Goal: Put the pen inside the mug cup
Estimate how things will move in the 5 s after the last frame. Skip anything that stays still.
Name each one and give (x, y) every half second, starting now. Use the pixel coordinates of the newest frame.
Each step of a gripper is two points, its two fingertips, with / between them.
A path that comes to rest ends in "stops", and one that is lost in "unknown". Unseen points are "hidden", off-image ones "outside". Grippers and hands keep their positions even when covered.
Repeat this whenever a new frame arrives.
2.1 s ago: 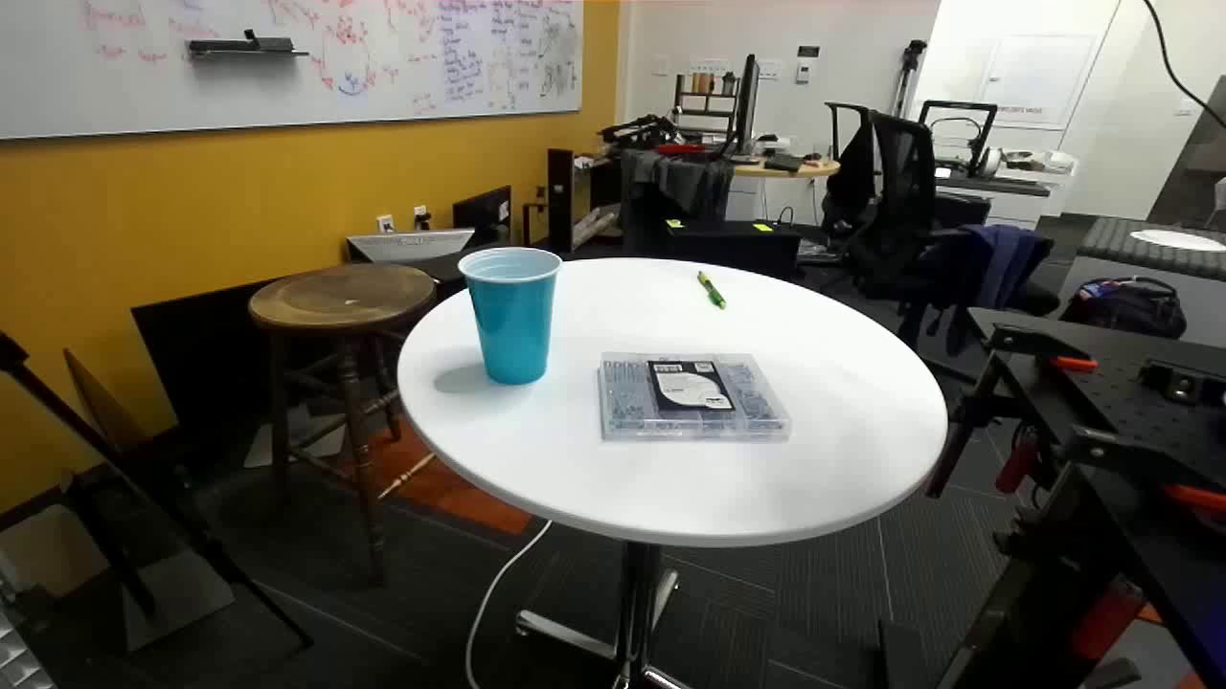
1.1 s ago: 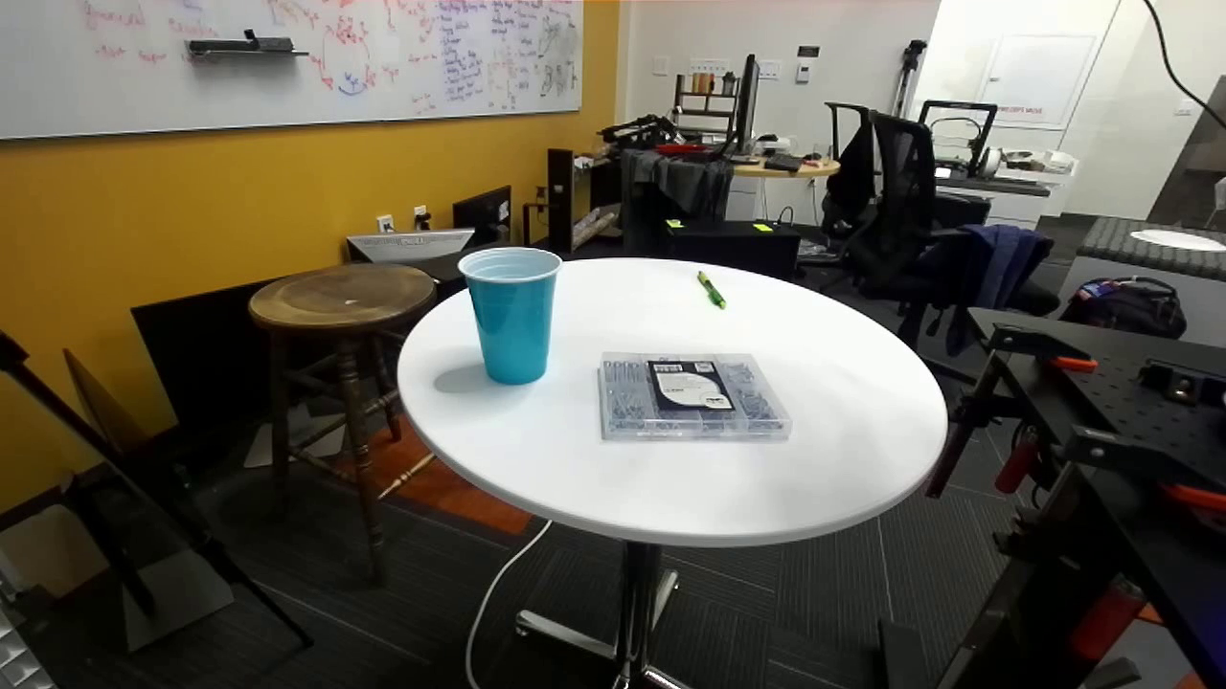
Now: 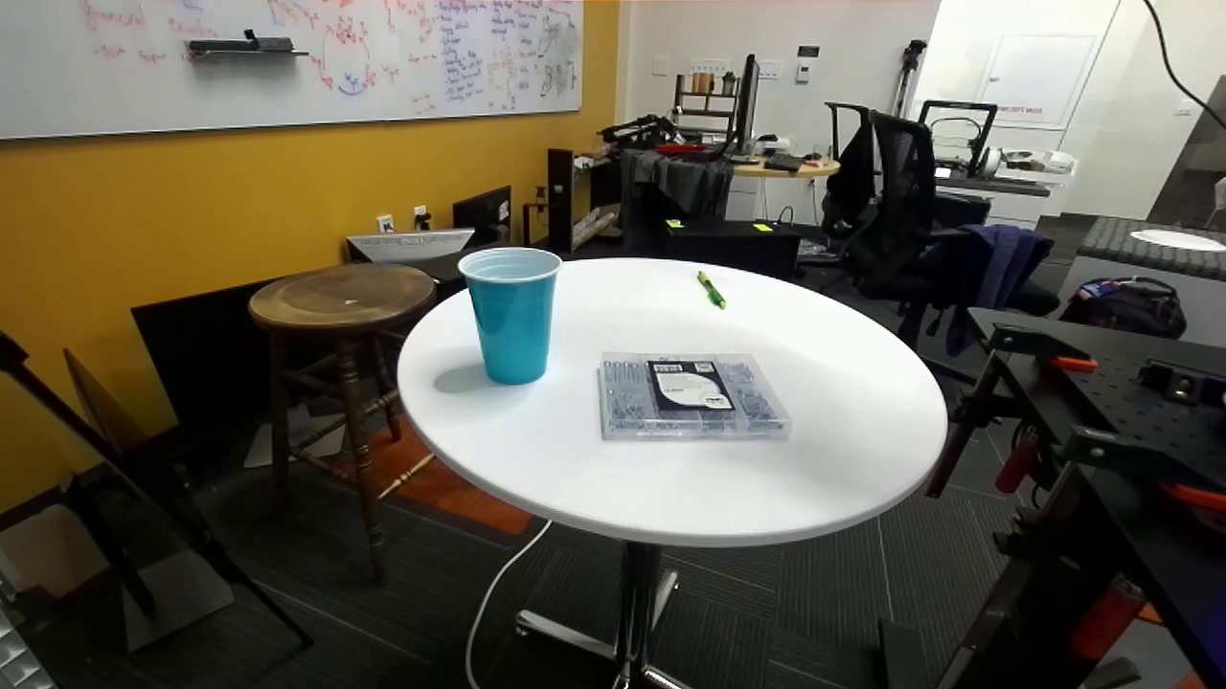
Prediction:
gripper: outside (858, 40)/(789, 12) (823, 124)/(756, 108) (798, 179)/(736, 168) (782, 200)/(721, 191) (782, 204)/(722, 194) (755, 237)/(697, 225) (736, 263)/(679, 251) (722, 284)/(675, 276) (714, 289)/(679, 284) (710, 290)/(688, 288)

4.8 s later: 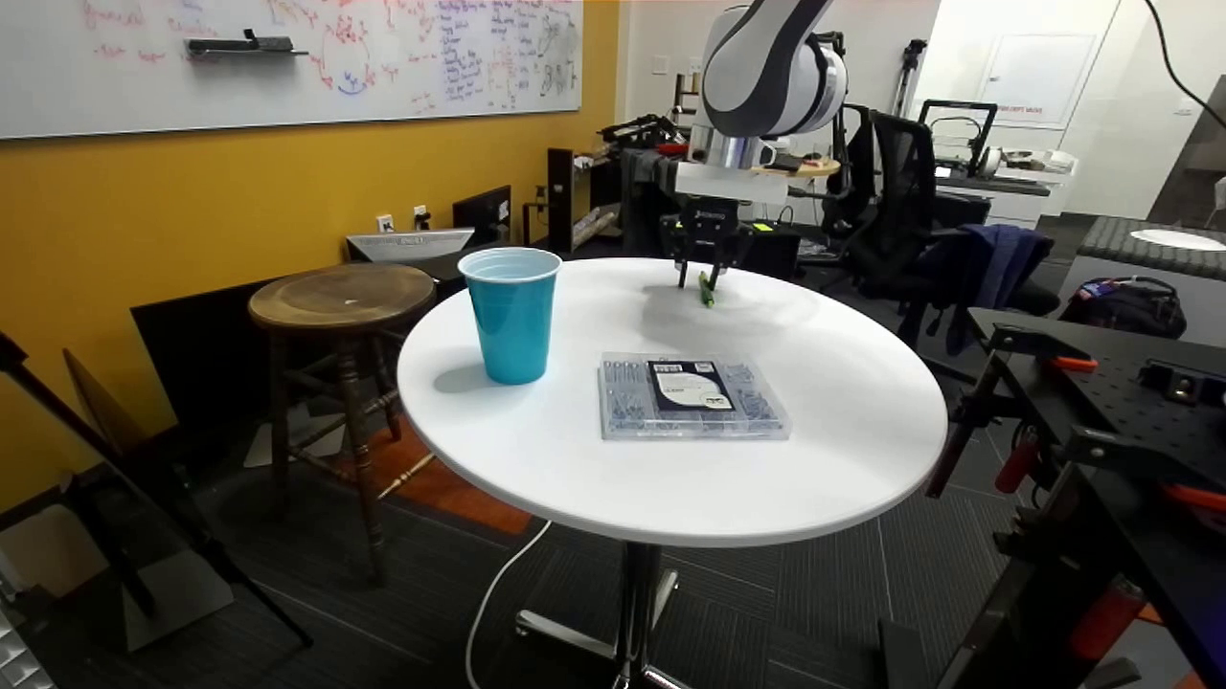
green pen: (705, 289) (698, 287) (688, 280) (671, 255) (661, 221) (650, 188) (636, 163) (624, 147) (595, 143) (557, 153) hidden
gripper: (712, 290)/(684, 286) (702, 289)/(696, 288) (698, 280)/(691, 280) (669, 250)/(661, 250) (666, 212)/(658, 212) (652, 182)/(643, 182) (640, 153)/(631, 154) (626, 137)/(616, 137) (599, 125)/(588, 126) (545, 136)/(535, 137) (510, 178)/(500, 179)

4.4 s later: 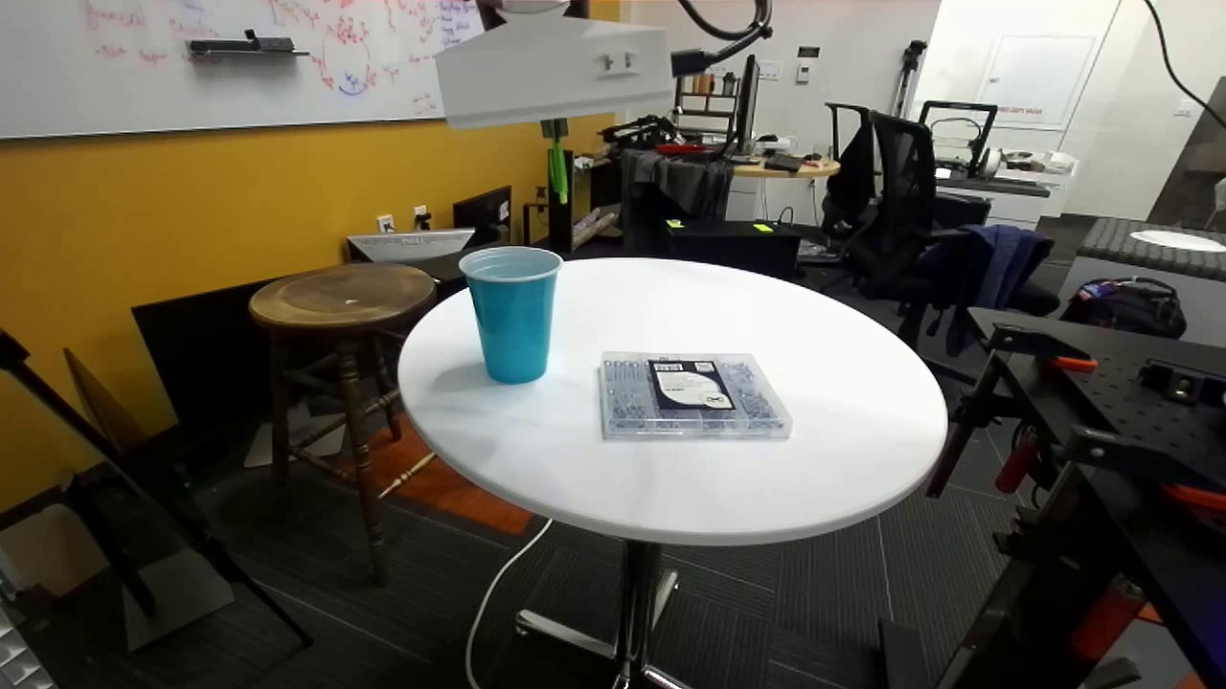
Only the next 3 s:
green pen: (557, 153) hidden hidden hidden hidden hidden (513, 300)
gripper: (557, 130)/(547, 132) (514, 169)/(504, 171) (507, 212)/(496, 213) (523, 224)/(472, 228) (555, 204)/(461, 205) (602, 168)/(513, 159) (647, 141)/(563, 124)

